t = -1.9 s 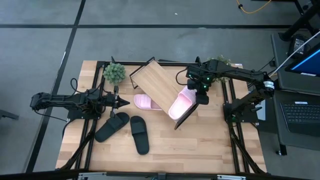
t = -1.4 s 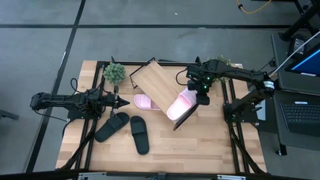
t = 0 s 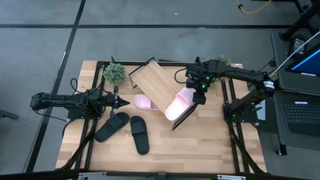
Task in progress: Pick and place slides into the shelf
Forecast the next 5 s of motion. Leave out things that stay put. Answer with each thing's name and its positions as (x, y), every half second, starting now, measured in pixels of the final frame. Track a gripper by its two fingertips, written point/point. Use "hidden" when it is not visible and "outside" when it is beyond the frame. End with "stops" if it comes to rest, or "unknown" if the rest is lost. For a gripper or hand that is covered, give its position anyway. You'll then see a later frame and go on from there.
robot's right gripper: (195, 101)/(196, 98) (198, 101)/(198, 98) (199, 102)/(199, 98) (204, 102)/(204, 101) (204, 102)/(204, 102) (206, 101)/(206, 101) (194, 111)/(194, 111) (189, 115)/(189, 114) (189, 115)/(189, 115) (190, 116)/(190, 115) (193, 122)/(193, 121)

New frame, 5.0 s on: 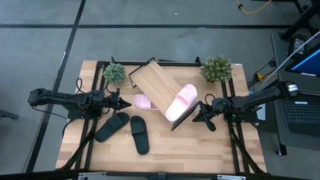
robot's left gripper: (132, 106)/(132, 106) (133, 107)/(133, 107) (134, 108)/(134, 108) (135, 106)/(135, 107) (136, 104)/(136, 107) (137, 103)/(138, 106) (142, 103)/(143, 106) (142, 101)/(144, 104) (141, 103)/(143, 106) stops
robot's right gripper: (193, 122)/(193, 121) (197, 129)/(197, 129) stops

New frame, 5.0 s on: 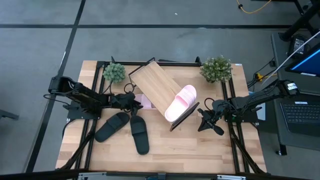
pink slide sandal: (153, 102) (153, 102) (153, 102) (152, 100) (151, 100) (147, 100) (139, 108) (137, 113) (138, 114) (140, 112) (140, 105)
robot's left gripper: (142, 104)/(143, 107) (142, 104)/(144, 107) (144, 105)/(146, 107) (145, 105)/(145, 105) (145, 108)/(145, 108) (137, 107)/(137, 107) (130, 113)/(130, 113) (127, 117)/(127, 117) (126, 120)/(126, 120) (128, 116)/(128, 116) (129, 113)/(129, 113)
robot's right gripper: (199, 131)/(198, 131) (198, 131)/(198, 131) (198, 131)/(198, 131) (198, 131)/(198, 131) (198, 131)/(198, 131) (198, 131)/(198, 131) (198, 131)/(198, 131) (201, 134)/(201, 134) (203, 135)/(203, 135) (193, 125)/(193, 125) (192, 123)/(192, 122)

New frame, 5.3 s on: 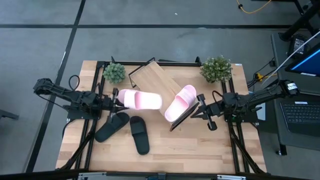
pink slide sandal: (139, 100) (145, 95) (151, 89) (157, 85) (161, 81) (161, 80) (161, 80) (161, 80) (161, 81) (161, 84) (161, 80)
robot's left gripper: (129, 107)/(129, 107) (139, 99)/(139, 99) (141, 93)/(141, 93) (147, 91)/(147, 91) (149, 86)/(149, 86) (149, 85)/(149, 85) (149, 85)/(149, 85) (149, 86)/(149, 86) (149, 89)/(149, 89) (149, 89)/(149, 89) (152, 83)/(151, 84)
robot's right gripper: (191, 118)/(191, 118) (185, 106)/(185, 105) (184, 101)/(184, 100) (178, 94)/(178, 94) (173, 83)/(173, 83) (167, 83)/(167, 79) (161, 83)/(161, 79) (162, 81)/(161, 78) (162, 81)/(161, 77) (161, 80)/(161, 77) (163, 73)/(163, 73)

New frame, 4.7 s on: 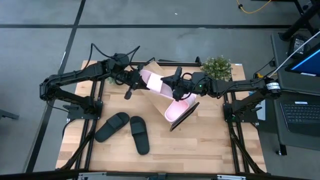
pink slide sandal: (161, 85) (162, 77) (163, 71) (167, 65) (172, 63) (169, 68) (163, 75) (156, 83) (156, 85) stops
robot's left gripper: (150, 89)/(150, 89) (152, 78)/(152, 80) (150, 73)/(150, 75) (143, 75)/(143, 76) (143, 81)/(143, 81) (144, 88)/(144, 88) (145, 94)/(145, 94) (144, 97)/(144, 97) stops
robot's right gripper: (161, 79)/(161, 79) (165, 71)/(165, 71) (166, 66)/(166, 66) (170, 60)/(171, 60) (181, 54)/(181, 54) (180, 58)/(180, 58) (170, 69)/(170, 69) (161, 75)/(161, 75) (160, 79)/(160, 78) (158, 80)/(159, 79) (158, 82)/(159, 78)

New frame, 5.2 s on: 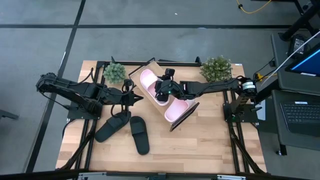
robot's left gripper: (143, 98)/(143, 98) (142, 98)/(142, 98) (142, 96)/(142, 96) (144, 97)/(144, 97) (149, 86)/(149, 86) (154, 82)/(154, 82) (152, 81)/(153, 84) (149, 85)/(152, 89) (149, 85)/(152, 89) (148, 83)/(151, 87) (147, 82)/(149, 86)
robot's right gripper: (157, 82)/(158, 77) (157, 83)/(158, 78) (159, 73)/(159, 72) (171, 72)/(171, 72) (189, 85)/(189, 85) (194, 94)/(194, 94) (194, 95)/(194, 95) stops

